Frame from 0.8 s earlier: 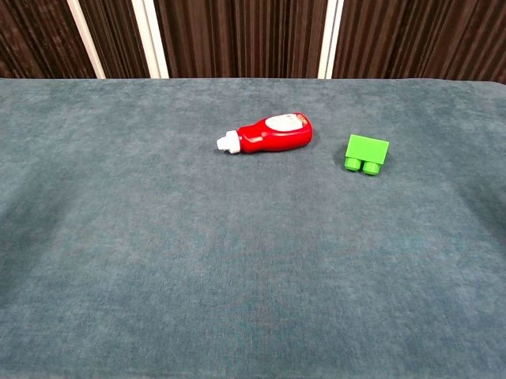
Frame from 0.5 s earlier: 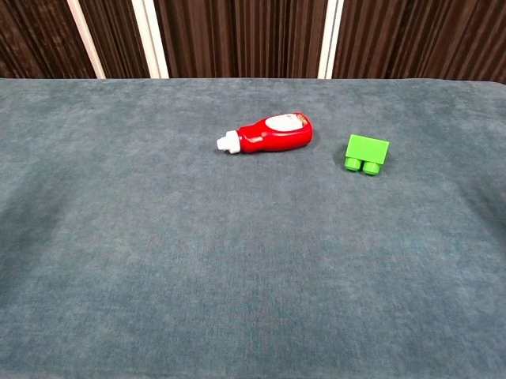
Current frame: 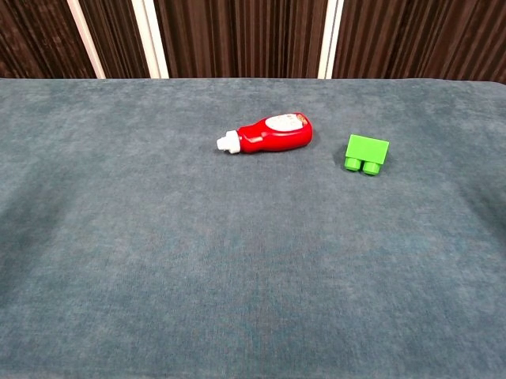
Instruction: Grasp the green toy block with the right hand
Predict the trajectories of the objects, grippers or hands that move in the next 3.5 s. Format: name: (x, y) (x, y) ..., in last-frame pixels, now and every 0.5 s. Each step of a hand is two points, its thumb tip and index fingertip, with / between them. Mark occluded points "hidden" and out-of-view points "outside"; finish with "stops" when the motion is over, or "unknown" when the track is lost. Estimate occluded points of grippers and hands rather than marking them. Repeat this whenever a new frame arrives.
green toy block: (366, 154) (366, 154) (366, 154) (366, 154) (366, 154) (367, 151) (376, 116) (388, 67)
right robot hand: outside outside (440, 174)/(398, 101) (372, 175)/(338, 114) (360, 171)/(333, 125) (361, 163)/(340, 131) (370, 127)/(352, 101) (380, 81)/(363, 52)

